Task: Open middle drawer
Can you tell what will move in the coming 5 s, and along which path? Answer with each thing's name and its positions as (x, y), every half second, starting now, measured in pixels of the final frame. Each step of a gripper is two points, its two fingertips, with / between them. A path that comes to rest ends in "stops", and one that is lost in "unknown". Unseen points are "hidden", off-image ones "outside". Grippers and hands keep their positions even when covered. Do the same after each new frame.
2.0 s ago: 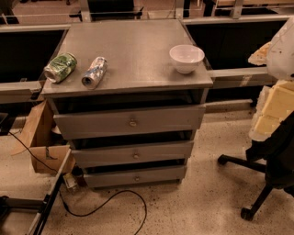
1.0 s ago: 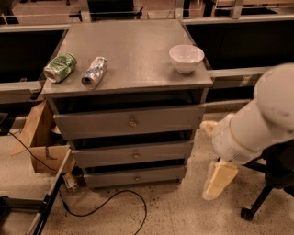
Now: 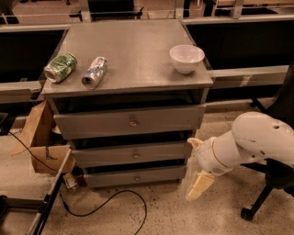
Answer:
gripper: (188, 140)/(189, 199) (190, 139)/(189, 195) (191, 137)/(188, 184) (186, 138)/(183, 180) (179, 140)/(178, 180) (169, 139)/(170, 180) (160, 138)/(163, 178) (154, 138)/(156, 177) (150, 140)/(152, 175) (146, 141)/(147, 174) (144, 141)/(145, 175)

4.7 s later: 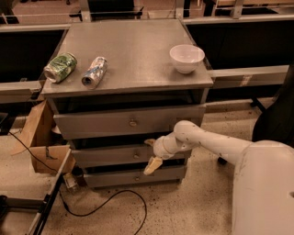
grey drawer with round knob: (133, 151) (133, 151) (133, 151) (133, 153) (133, 154) (133, 155) (133, 157) stops
gripper: (145, 142)/(146, 173) (144, 141)/(145, 176) (142, 140)/(145, 178) (142, 143)/(143, 171) (141, 145)/(141, 163) (140, 148)/(140, 158) (141, 152)/(142, 159) (144, 152)/(145, 159) (146, 152)/(147, 160) (148, 151)/(150, 168) (153, 149)/(158, 188)

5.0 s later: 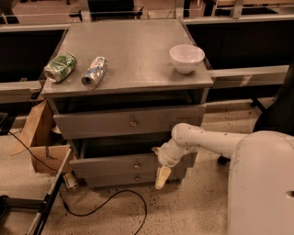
grey drawer with round knob: (134, 158) (134, 159) (134, 160) (134, 160) (134, 162) (134, 164) stops
gripper: (153, 149)/(158, 188) (152, 153)/(158, 195) (151, 153)/(154, 191) (151, 153)/(151, 180) (150, 158)/(150, 176) (150, 165)/(151, 175) (149, 168)/(151, 177) (150, 168)/(154, 184) (151, 168)/(156, 191) (152, 168)/(160, 200) (154, 168)/(168, 214)

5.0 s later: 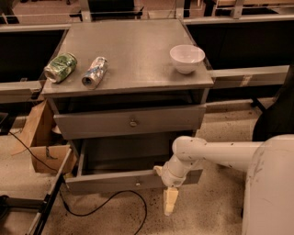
gripper: (154, 168)/(168, 214) (153, 167)/(165, 213) (150, 167)/(158, 212) (147, 164)/(153, 209) (146, 162)/(150, 207) (146, 166)/(148, 198) (146, 168)/(147, 186) (146, 170)/(147, 184) (147, 171)/(147, 182) (148, 172)/(149, 183) (148, 174)/(149, 185)

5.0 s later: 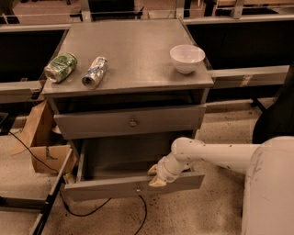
gripper: (148, 174)/(149, 185) (148, 175)/(150, 186) (148, 175)/(150, 186) (151, 175)/(156, 204) (158, 176)/(170, 225) (158, 177)/(166, 217) (159, 179)/(161, 205) (158, 179)/(161, 198) (158, 179)/(161, 196) (160, 180)/(163, 200) (163, 180)/(171, 214)

